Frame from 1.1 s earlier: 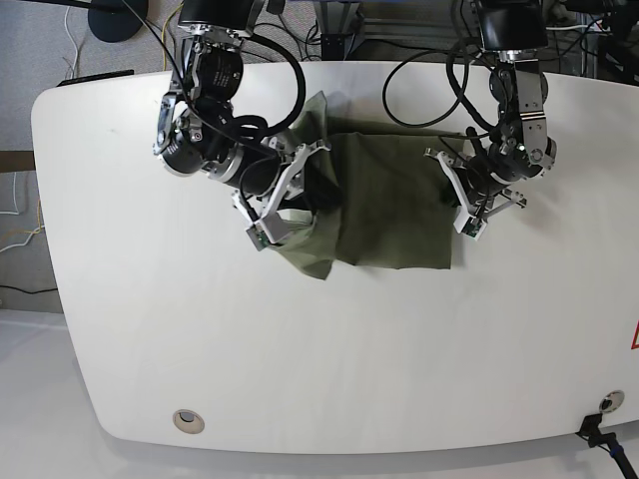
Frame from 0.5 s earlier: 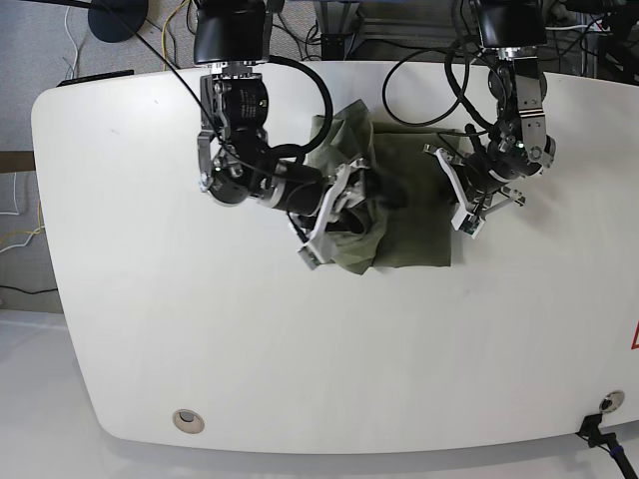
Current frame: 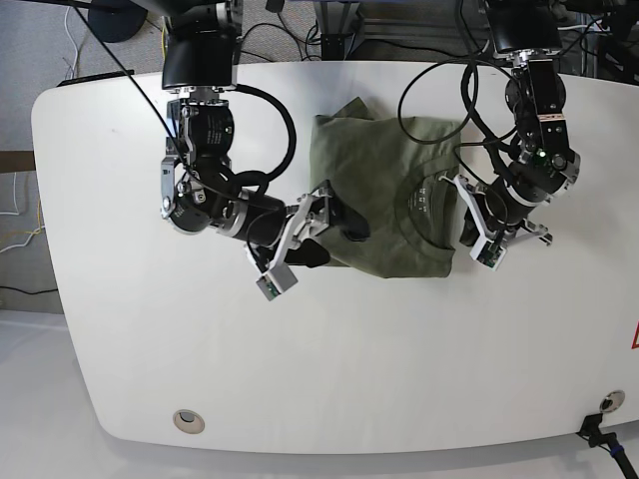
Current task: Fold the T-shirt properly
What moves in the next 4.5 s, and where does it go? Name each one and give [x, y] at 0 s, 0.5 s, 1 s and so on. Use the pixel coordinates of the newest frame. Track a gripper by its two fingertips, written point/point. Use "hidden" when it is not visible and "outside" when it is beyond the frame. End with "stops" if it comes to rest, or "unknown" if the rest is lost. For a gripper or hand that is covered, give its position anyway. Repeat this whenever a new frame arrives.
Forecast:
olive green T-shirt: [384, 193] [384, 193] [384, 193] [384, 208] [381, 216] [372, 227] [363, 231] stops
robot's left gripper: [465, 244]/[464, 244] [435, 209]/[435, 209] [416, 183]/[416, 183] [422, 241]/[422, 240] [418, 262]/[418, 261] [408, 213]/[408, 213] [415, 223]/[414, 223] [447, 217]/[446, 216] [471, 88]/[470, 87] outside
robot's right gripper: [370, 239]/[337, 260] [346, 259]/[331, 268] [370, 248]/[369, 248] [324, 206]/[324, 207] [319, 248]/[319, 249] [328, 245]/[327, 246] [295, 228]/[295, 228] [244, 233]/[243, 233] [223, 107]/[222, 107] outside

